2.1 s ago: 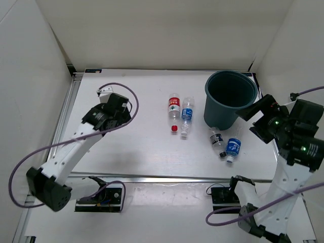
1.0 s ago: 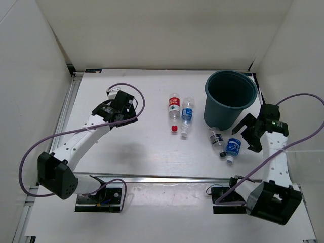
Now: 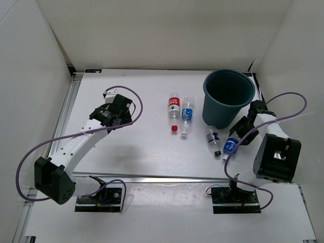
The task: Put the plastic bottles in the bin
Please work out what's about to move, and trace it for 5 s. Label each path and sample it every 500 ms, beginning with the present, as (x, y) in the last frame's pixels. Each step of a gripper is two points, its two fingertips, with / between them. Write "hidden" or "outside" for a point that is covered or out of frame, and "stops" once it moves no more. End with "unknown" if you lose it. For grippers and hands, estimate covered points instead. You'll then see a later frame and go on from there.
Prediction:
clear bottle with wide blue label: (232, 143) (235, 151) (261, 101) (253, 85) (230, 90) (228, 96) stops
robot's left gripper: (106, 125)/(124, 121) (108, 127)/(126, 123) (113, 127)/(131, 122) (116, 120)/(134, 116) (130, 93)/(147, 88) (151, 98)/(166, 95) (155, 96)/(171, 95) (140, 85)/(157, 83) (129, 105)/(147, 104) (122, 113)/(140, 113) (120, 115)/(139, 114)
robot's right gripper: (230, 136)/(239, 144) (234, 144)/(243, 152) (257, 102)/(267, 111) (256, 69)/(264, 77) (241, 59)/(256, 71) (241, 66)/(257, 78) (228, 93)/(245, 100) (211, 146)/(229, 148) (205, 149)/(223, 145) (209, 147)/(226, 144) (209, 145)/(225, 142)

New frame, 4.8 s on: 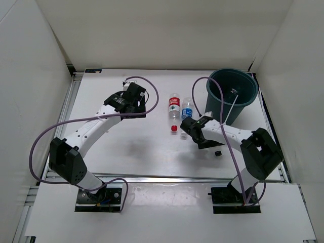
small bottle with black label: (214, 141) (213, 141) (205, 139) (223, 79) (229, 79) hidden hidden hidden hidden hidden hidden
clear bottle with red label: (174, 111) (174, 111) (174, 111) (174, 111) (174, 111) (174, 111) (174, 111) (175, 111) (175, 112) (165, 80) (195, 52)
robot's left gripper: (121, 114)/(139, 114) (119, 116)/(137, 115) (118, 118)/(136, 116) (122, 114)/(140, 111) (122, 116)/(140, 113) (134, 98)/(151, 95) (159, 100)/(171, 96) (168, 106)/(180, 103) (171, 112)/(181, 108) (162, 93)/(170, 89) (188, 38)/(193, 34)
robot's right gripper: (210, 146)/(227, 142) (209, 142)/(220, 140) (201, 142)/(211, 140) (212, 71)/(226, 72) (230, 66)/(242, 70) (223, 68)/(244, 75) (237, 81)/(260, 89) (237, 87)/(260, 95) (240, 91)/(263, 99) (242, 94)/(265, 102) (257, 95)/(279, 108)

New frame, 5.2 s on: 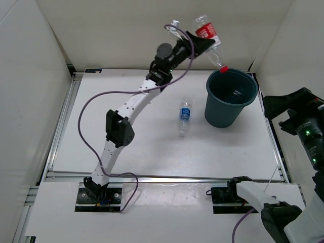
clear bottle with red label: (211, 42) (224, 70) (229, 91) (233, 94) stops
slim bottle with blue label: (185, 116) (185, 116) (185, 116) (185, 116) (185, 116) (185, 116) (184, 116) (177, 102) (186, 77) (229, 62) (224, 86)
robot's left gripper: (208, 43)/(213, 40) (222, 71)/(233, 70) (200, 61)/(216, 62) (127, 89)/(146, 86) (104, 112)/(124, 106) (98, 120)/(118, 113) (101, 122)/(121, 117) (100, 124)/(120, 117) (104, 122)/(124, 117) (106, 121)/(126, 116) (103, 123)/(123, 117)
robot's right gripper: (266, 96)/(288, 108) (259, 104)/(279, 112) (239, 117)/(260, 124) (188, 112)/(207, 110) (169, 119)/(185, 113) (175, 117)/(191, 112) (178, 118)/(193, 115) (172, 123)/(180, 122) (193, 56)/(203, 57) (223, 63)/(232, 66) (220, 70)/(238, 78)

